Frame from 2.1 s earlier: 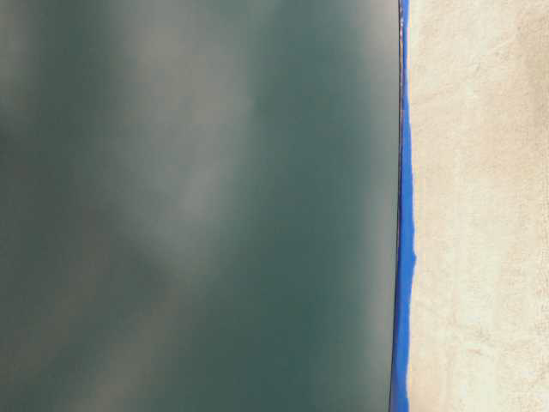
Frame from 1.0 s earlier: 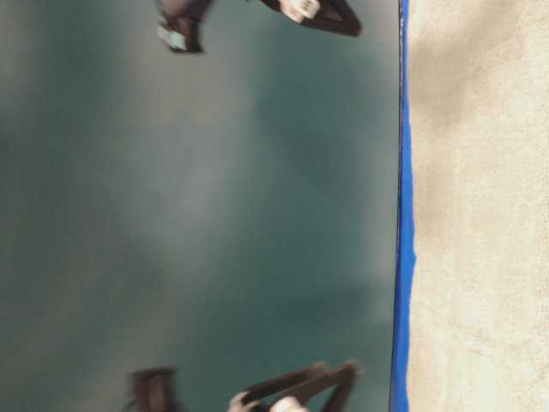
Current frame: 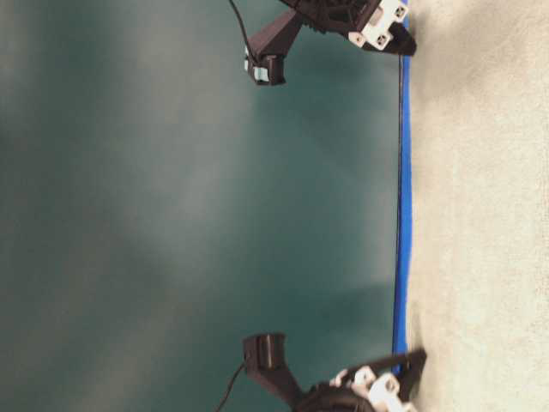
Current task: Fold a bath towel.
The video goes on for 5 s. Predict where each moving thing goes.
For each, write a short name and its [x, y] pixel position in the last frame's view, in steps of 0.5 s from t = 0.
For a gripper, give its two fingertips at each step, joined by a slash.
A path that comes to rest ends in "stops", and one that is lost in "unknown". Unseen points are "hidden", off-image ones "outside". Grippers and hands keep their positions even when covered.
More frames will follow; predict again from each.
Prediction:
beige bath towel: [479, 206] [446, 209] [491, 205] [527, 196] [546, 89] [547, 86] [547, 86] [547, 86] [547, 81] [518, 107] [441, 193]
left gripper: [425, 353]/[420, 354] [344, 357]/[342, 355] outside outside outside outside outside outside outside outside outside
right gripper: [414, 51]/[413, 48] [357, 31]/[355, 28] outside outside outside outside outside outside outside outside outside

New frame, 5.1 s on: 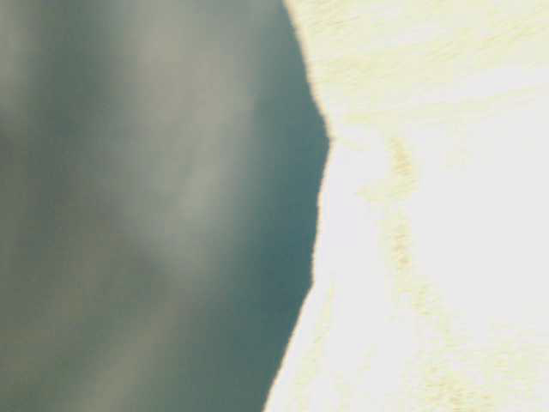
beige bath towel: [427, 209] [382, 212] [314, 213] [313, 211] [410, 198] [461, 172] [475, 173] [480, 177] [480, 178] [480, 178] [477, 183]
right gripper: outside outside outside outside [261, 64]/[259, 59] [332, 132]/[330, 127] [333, 101]/[329, 96] [379, 26]/[375, 22] [424, 29]/[420, 22] [430, 34]/[428, 29] [426, 80]/[424, 75]

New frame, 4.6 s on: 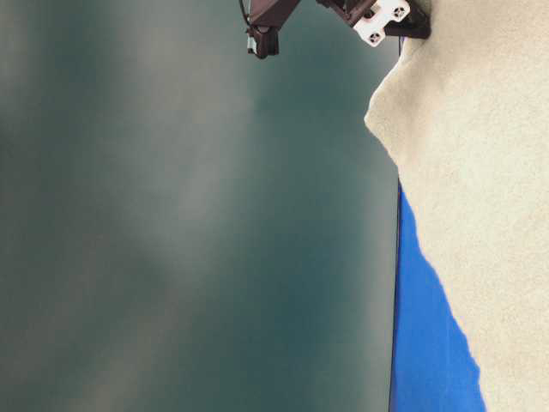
beige bath towel: [480, 178] [477, 185] [483, 198] [497, 214] [493, 213] [485, 214] [485, 214] [485, 214] [485, 214] [485, 214] [472, 219]
right gripper: [430, 34]/[428, 30] [426, 90]/[423, 85] [458, 167]/[455, 160] [529, 239]/[525, 230] [497, 226]/[490, 206] [357, 187]/[342, 139] [344, 134]/[335, 92] [337, 80]/[335, 46] [342, 64]/[341, 33] [350, 60]/[347, 29] outside

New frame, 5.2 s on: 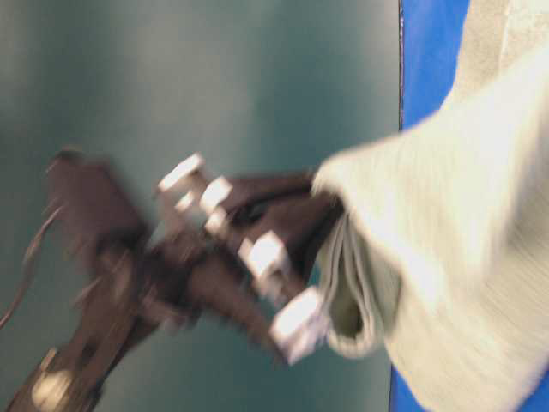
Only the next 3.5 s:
beige bath towel: [460, 223] [470, 204] [459, 178] [475, 208] stops
left gripper: [353, 193]/[343, 178] [412, 143]/[401, 130] [401, 135]/[357, 103] [399, 194]/[359, 160] outside outside outside outside

